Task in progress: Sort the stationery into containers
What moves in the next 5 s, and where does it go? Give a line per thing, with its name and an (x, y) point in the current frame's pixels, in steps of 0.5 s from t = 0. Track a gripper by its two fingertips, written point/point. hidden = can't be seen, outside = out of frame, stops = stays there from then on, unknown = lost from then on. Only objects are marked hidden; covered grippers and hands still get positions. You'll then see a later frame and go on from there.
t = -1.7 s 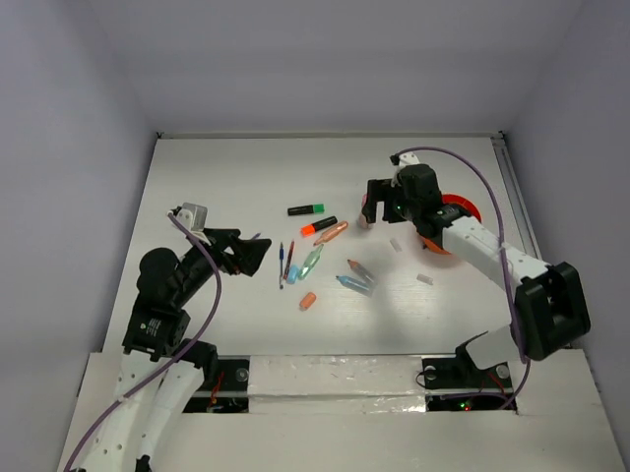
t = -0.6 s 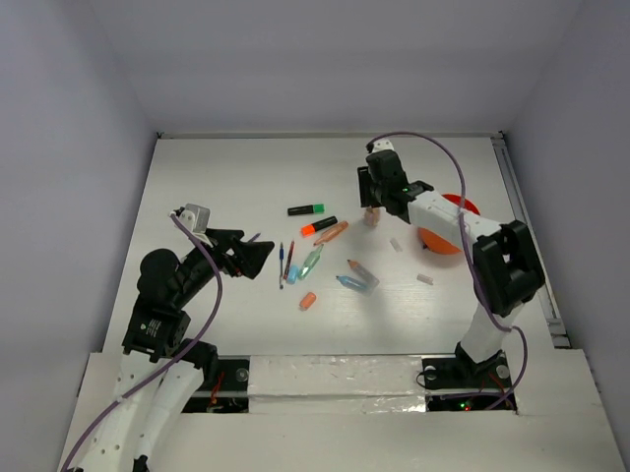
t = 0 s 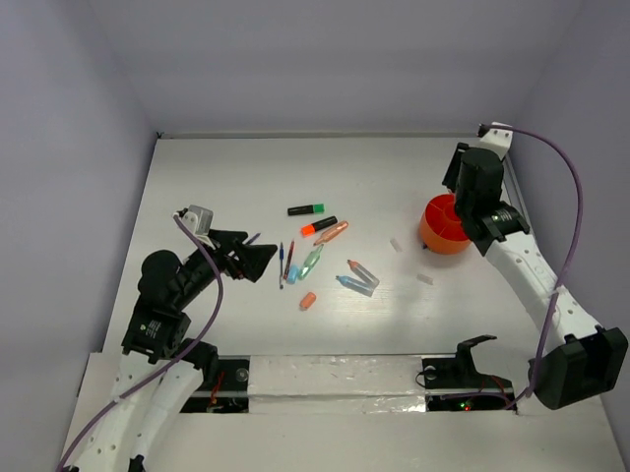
pink-capped tube: (458, 177) hidden hidden hidden hidden hidden hidden hidden (462, 194) stops
round orange organizer: (449, 224) (449, 224) (449, 224) (449, 224) (451, 223) (455, 216) (457, 205) stops
robot's right gripper: (458, 164)/(476, 169) (459, 181)/(476, 186) (457, 190)/(473, 195) (449, 191)/(476, 200) (443, 214)/(469, 223) (450, 211)/(472, 219) (443, 191)/(473, 202) (429, 164)/(447, 166) (328, 190)/(345, 183) (296, 216)/(318, 211) (293, 208)/(317, 205)

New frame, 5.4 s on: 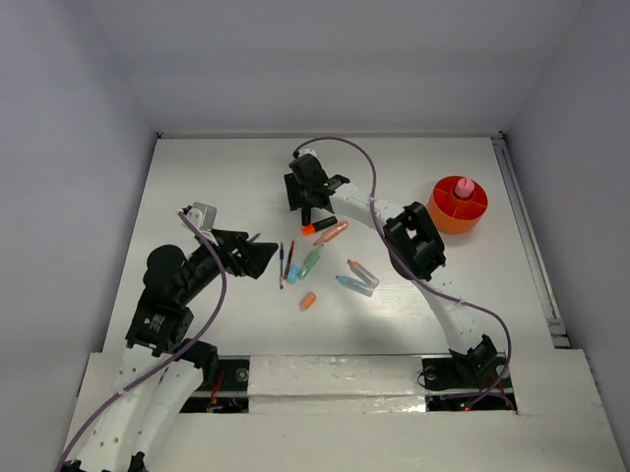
green-capped black highlighter: (306, 208) (303, 209) (317, 199) (395, 163) hidden hidden hidden (460, 212) hidden hidden (457, 216)
robot's right gripper: (292, 204)/(310, 200) (293, 200)/(302, 198) (295, 194)/(303, 192) (440, 139)/(449, 143) (490, 174)/(497, 181) (494, 185)/(500, 191) (488, 186)/(497, 195) (481, 173)/(485, 175) (332, 203)/(345, 192) (313, 233)/(325, 209) (312, 235)/(320, 214)

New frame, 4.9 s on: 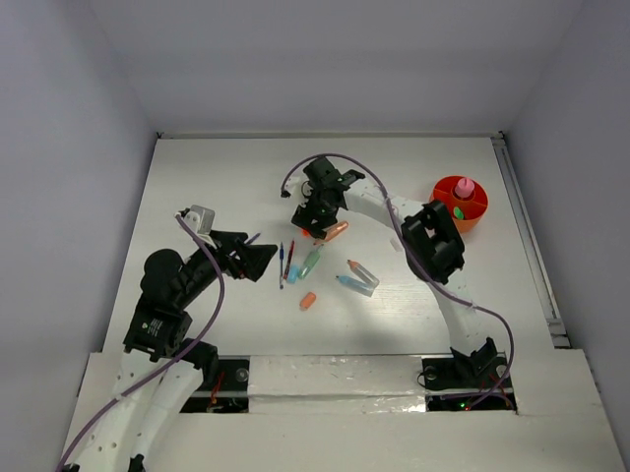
orange-capped black highlighter: (319, 227) (317, 221) (334, 204) (403, 198) (472, 193) (486, 195) hidden (464, 218) stops
robot's left gripper: (248, 234)/(276, 245) (248, 234)/(276, 245) (248, 234)/(276, 245) (251, 236)/(279, 249) (253, 236)/(280, 251) (252, 236)/(280, 250) (252, 236)/(280, 250) (252, 236)/(279, 249) (238, 232)/(268, 235) stops
robot's right gripper: (313, 237)/(322, 214) (311, 224)/(314, 217) (328, 195)/(333, 189) (461, 166)/(469, 169) (495, 184)/(502, 190) (486, 190)/(493, 196) (479, 185)/(496, 199) (439, 171)/(447, 174) (356, 244)/(362, 242) (354, 265)/(374, 257) (332, 271)/(345, 262)

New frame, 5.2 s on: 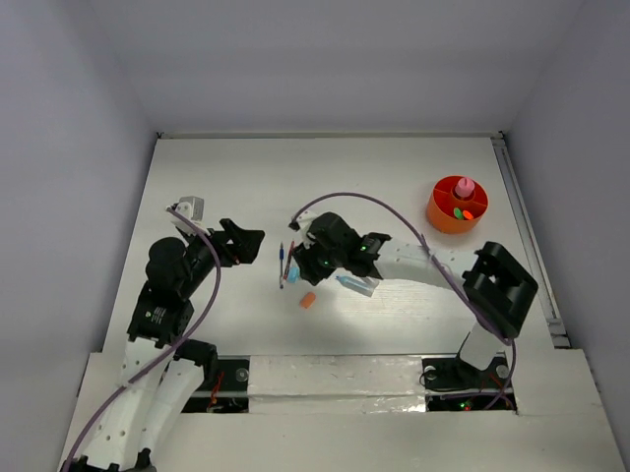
orange-tipped grey marker: (363, 272) (363, 272) (363, 272) (363, 272) (355, 253) (323, 225) (278, 226) (271, 231) (264, 237) (271, 244) (280, 251)
robot's left gripper: (231, 231)/(262, 231) (227, 231)/(259, 231) (228, 231)/(259, 231) (229, 231)/(260, 231) (246, 233)/(271, 237) (264, 241)/(278, 244) (268, 241)/(281, 244) (274, 242)/(275, 242) (272, 243)/(275, 244) (274, 245)/(277, 246) (288, 257)/(290, 260)
robot's right gripper: (302, 274)/(314, 263) (291, 276)/(305, 263) (343, 261)/(360, 252) (350, 268)/(364, 261) (360, 253)/(367, 250) (296, 214)/(303, 211) (270, 212)/(277, 210) (257, 223)/(263, 220) (288, 223)/(302, 216) (301, 298)/(321, 289) (302, 263)/(313, 249)

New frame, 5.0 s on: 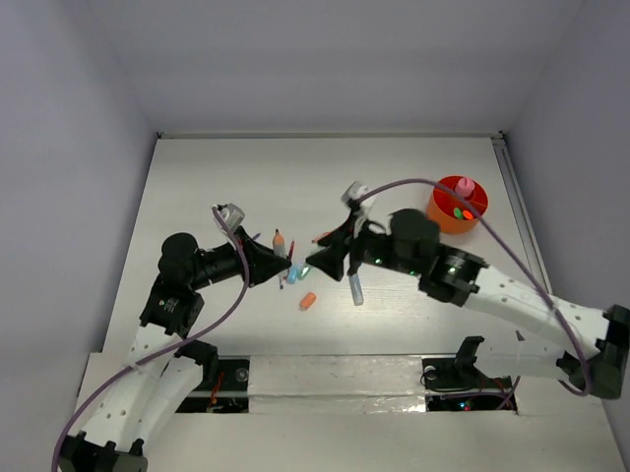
orange-tipped grey marker: (281, 252) (284, 259) (285, 261) (285, 262) (285, 258) (281, 251) (270, 240) (267, 238) stops
robot's left gripper: (289, 259)/(291, 261) (295, 270)/(296, 273) (296, 269)/(297, 272) (295, 267)/(297, 272) (295, 265)/(297, 271) (291, 264)/(292, 267) (276, 250)/(278, 252) stops
robot's right gripper: (305, 257)/(316, 241) (287, 268)/(289, 244) (278, 265)/(277, 249) (275, 255)/(276, 251) (278, 246)/(279, 242) (274, 251)/(280, 232) (299, 273)/(314, 259) (292, 308)/(314, 300) (294, 299)/(308, 295) (296, 299)/(305, 295) (317, 293)/(325, 290)

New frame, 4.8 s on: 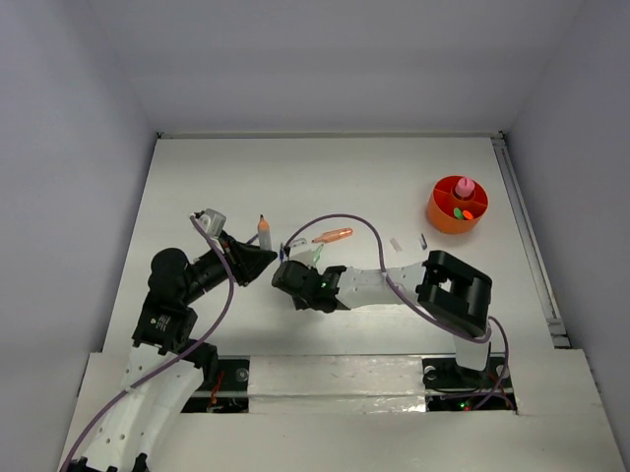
orange-tipped grey marker: (265, 237) (262, 234) (263, 234) (262, 234) (260, 234) (259, 234) (259, 235) (265, 236) (271, 237) (276, 238) (281, 239)
orange marker cap: hidden (301, 237) (265, 206) (253, 193) (254, 197) (254, 206) (256, 214) (264, 216) (272, 218) (278, 217) (284, 216)
robot's right gripper: (300, 295)/(307, 292) (297, 235)/(305, 232) (249, 189)/(258, 186) (249, 189)/(258, 186) (248, 196)/(256, 192) (250, 204)/(258, 201) (249, 215)/(257, 211) (251, 221)/(259, 219) (268, 222)/(274, 220) (282, 224)/(288, 224) (298, 243)/(316, 229)

